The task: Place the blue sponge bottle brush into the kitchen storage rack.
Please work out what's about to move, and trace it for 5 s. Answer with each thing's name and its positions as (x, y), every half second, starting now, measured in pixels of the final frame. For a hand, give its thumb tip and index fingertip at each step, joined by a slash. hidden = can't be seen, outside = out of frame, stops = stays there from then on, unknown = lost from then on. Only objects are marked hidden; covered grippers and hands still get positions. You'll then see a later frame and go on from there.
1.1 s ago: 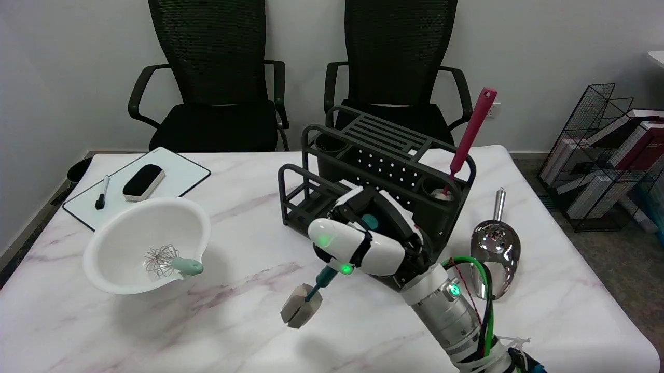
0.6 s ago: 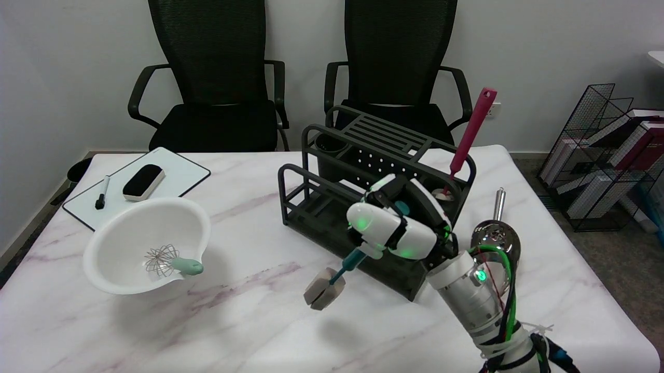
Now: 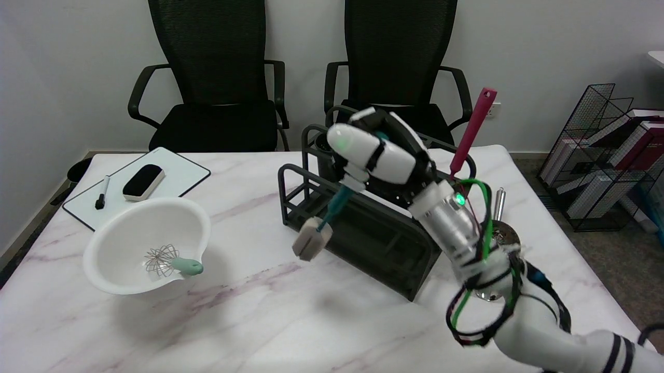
blue sponge bottle brush: (339, 201) (300, 122) (309, 82) (319, 41) (329, 53) (337, 65) (338, 80) (335, 93) (332, 104) (331, 113) (334, 120)
five-fingered robot hand: (332, 135)/(358, 187) (289, 12)/(320, 92) outside outside outside (306, 0)/(341, 31) (300, 4)/(340, 51) (294, 20)/(336, 65) (290, 35)/(331, 77) (289, 46)/(321, 81) (294, 54)/(303, 70)

